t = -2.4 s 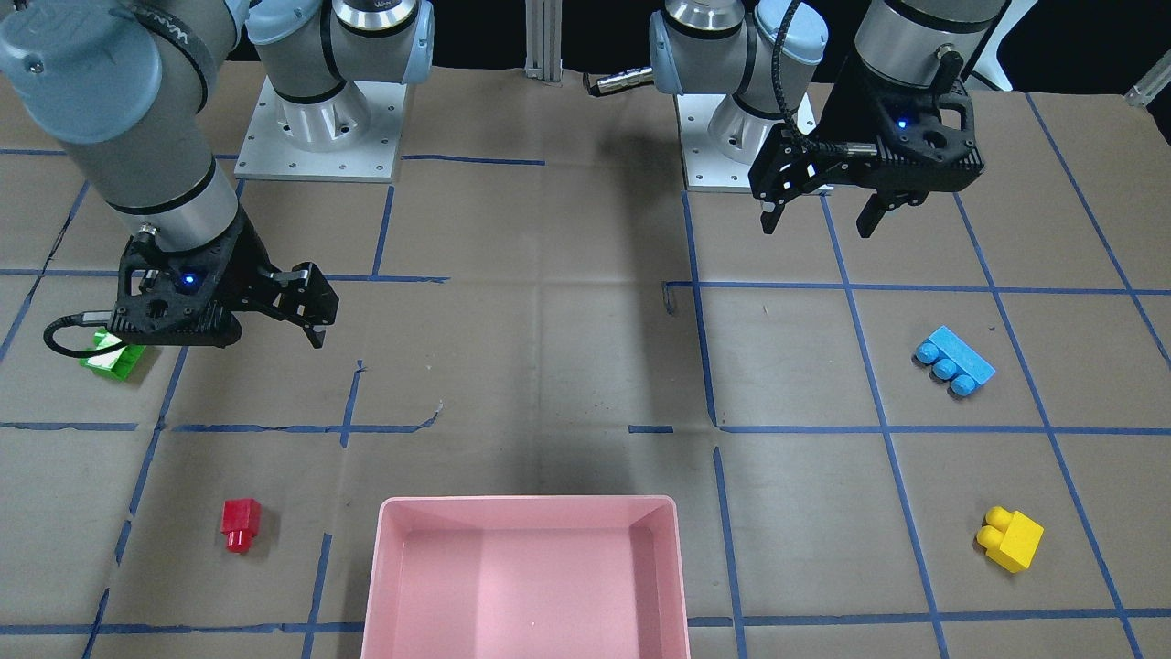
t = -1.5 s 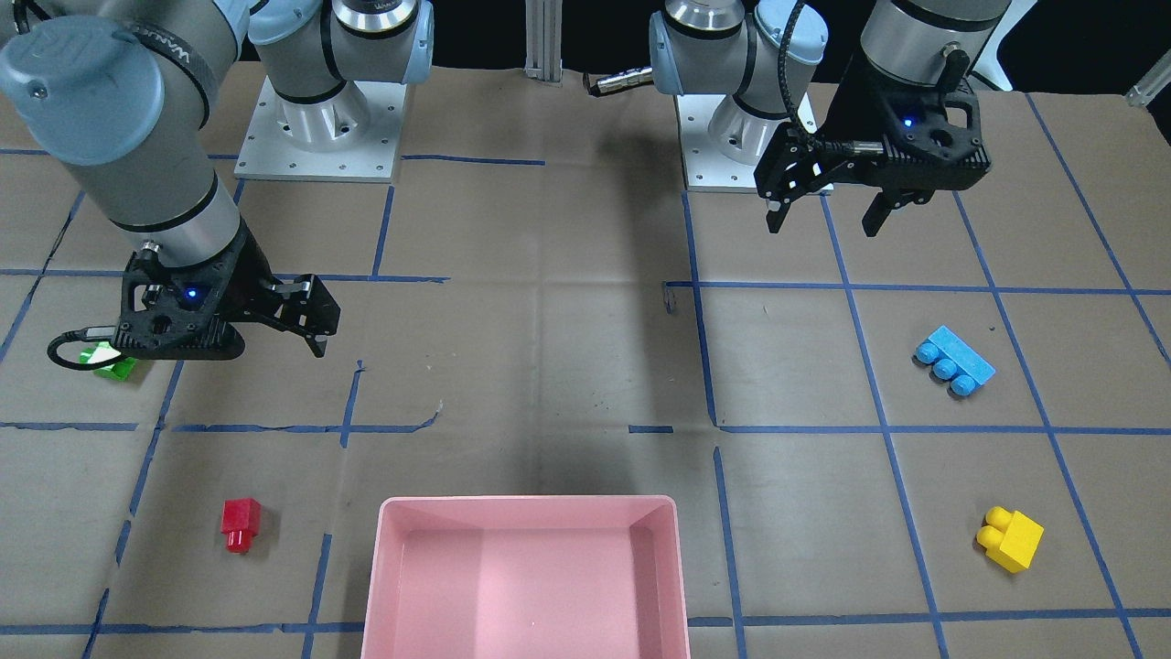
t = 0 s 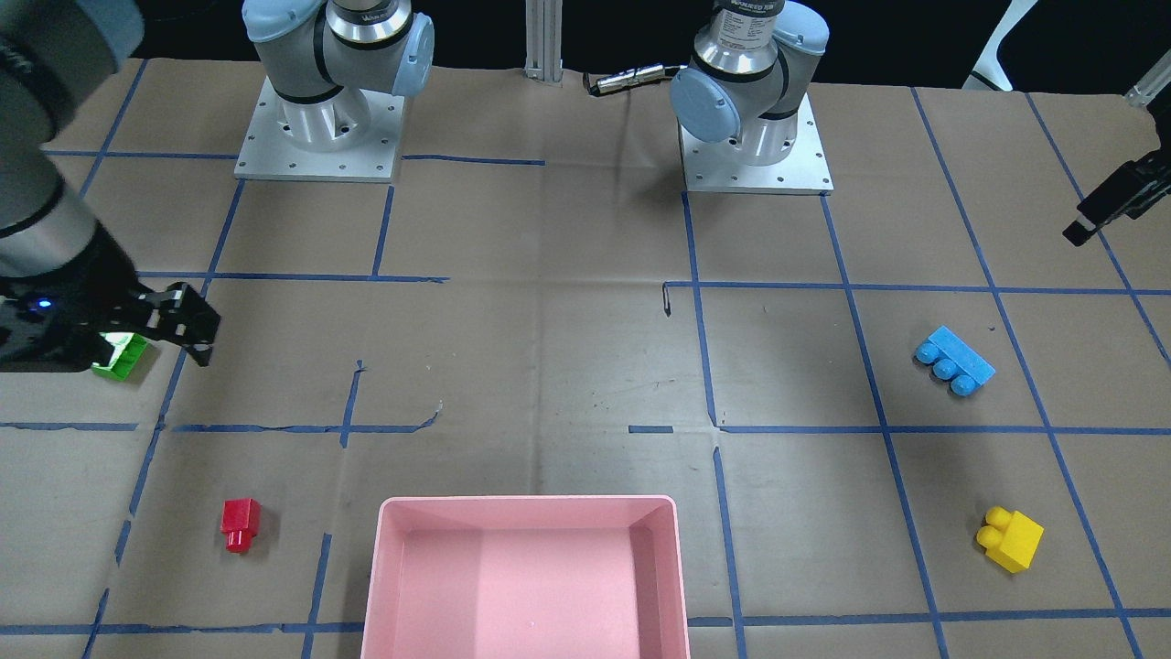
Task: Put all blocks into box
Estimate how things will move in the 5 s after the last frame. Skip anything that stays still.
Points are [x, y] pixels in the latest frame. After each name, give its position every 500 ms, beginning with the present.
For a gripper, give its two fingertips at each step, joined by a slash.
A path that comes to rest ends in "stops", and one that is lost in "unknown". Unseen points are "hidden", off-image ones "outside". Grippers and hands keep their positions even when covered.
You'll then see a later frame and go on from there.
green block: [113, 357] [113, 357] [113, 357] [113, 357] [111, 358] [111, 358] [106, 353] [72, 344] [167, 401] [282, 468] [365, 538]
blue block: [953, 361] [953, 361] [953, 361] [953, 361] [953, 361] [953, 361] [955, 360] [965, 359] [1012, 353] [1065, 345] [1000, 413]
robot's left gripper: [1115, 216]/[1072, 247] [1097, 256]/[1071, 297] [1038, 308]/[1012, 348] [993, 339]/[967, 376] [974, 350]/[949, 386] [969, 357]/[945, 391] [965, 364]/[948, 388] [977, 364]/[959, 388] [1043, 349]/[1022, 374] [1085, 359]/[1054, 380] [1007, 436]/[960, 449]
robot's right gripper: [160, 354]/[69, 354] [95, 354]/[16, 351] [105, 346]/[36, 344] [123, 351]/[61, 351] [129, 353]/[73, 354] [139, 349]/[87, 350] [133, 346]/[92, 346] [96, 337]/[49, 340] [151, 377]/[89, 396] [341, 470]/[283, 506] [437, 553]/[384, 598]

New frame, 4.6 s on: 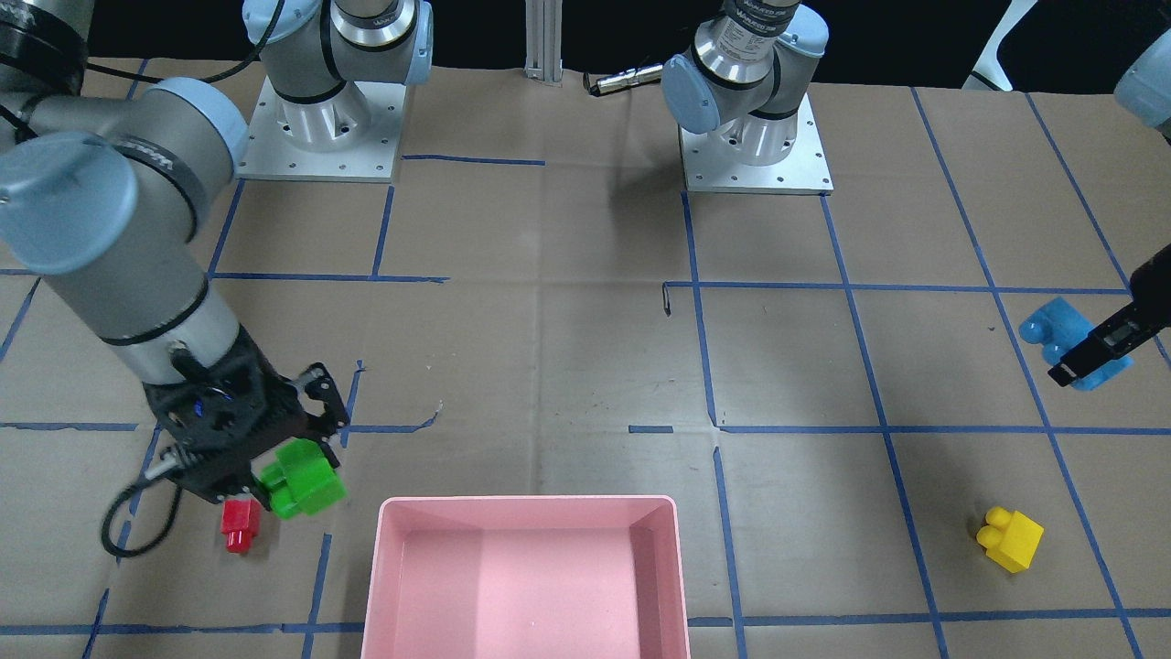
green block: [302, 480] [378, 550] [431, 607] [428, 628] stops
blue block: [1074, 344] [985, 427] [882, 510] [770, 575] [715, 595] [661, 616] [618, 632] stops
robot's left gripper: [1077, 367]/[1043, 388] [991, 455]/[942, 465] [879, 557]/[822, 560] [774, 594]/[715, 596] [647, 591]/[589, 594] [634, 628]/[564, 633] [710, 581]/[614, 589] [918, 489]/[828, 503] [1100, 452]/[1017, 457] [1168, 497]/[1077, 466] [1112, 540]/[1036, 494]
robot's right gripper: [366, 488]/[309, 526] [440, 558]/[388, 603] [471, 565]/[401, 632] [431, 544]/[340, 621] [271, 464]/[171, 509] [221, 464]/[128, 491] [226, 494]/[139, 518] [248, 503]/[169, 525] [262, 510]/[186, 530] [265, 514]/[197, 533] [246, 521]/[216, 529]

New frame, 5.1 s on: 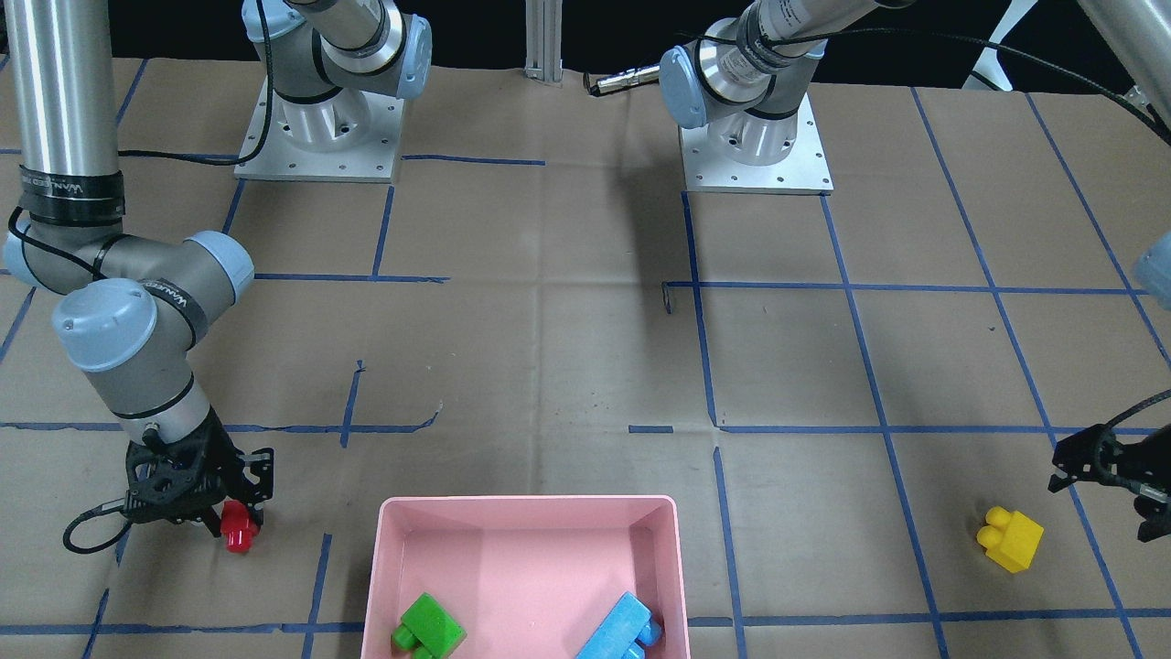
red block: [238, 525] [309, 533] [380, 542] [415, 578] [449, 615] [474, 643] stops
yellow block: [1010, 538] [1009, 540] [1008, 542] [1039, 541] [1070, 540] [1078, 530] [1010, 490] [834, 543] [645, 609] [608, 587] [598, 551]
robot's left gripper: [1097, 545]/[1024, 500] [1041, 557]/[979, 515] [1032, 553]/[976, 516] [1026, 550]/[986, 524] [1063, 554]/[1019, 528] [1156, 497]/[1099, 479] [1061, 470]/[1006, 468] [777, 528]/[724, 539] [630, 597]/[578, 613] [652, 586]/[573, 610] [734, 495]/[646, 522]
robot's right gripper: [239, 523]/[209, 531] [235, 518]/[200, 529] [423, 543]/[388, 556] [545, 583]/[484, 611] [524, 520]/[440, 553] [458, 389]/[363, 412] [418, 248]/[318, 261] [383, 231]/[292, 234] [343, 230]/[254, 229] stops

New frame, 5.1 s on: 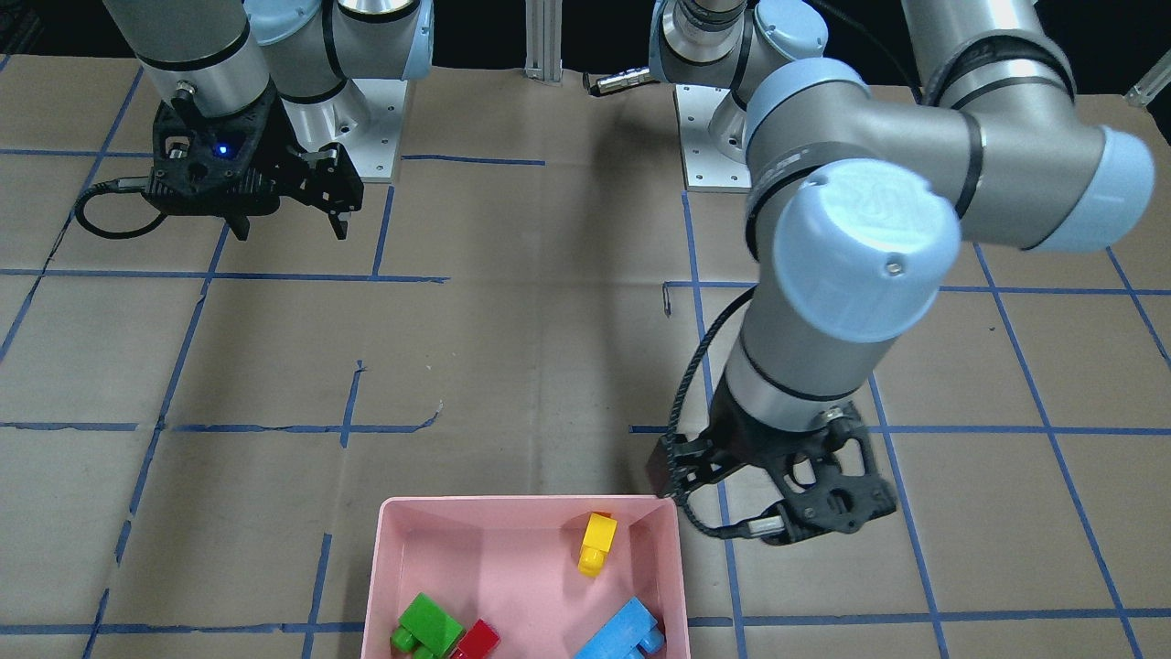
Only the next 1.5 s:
robot's left gripper: [762, 476]/[672, 502] [863, 353]/[774, 364] [851, 272]/[763, 277] [849, 257]/[761, 259]

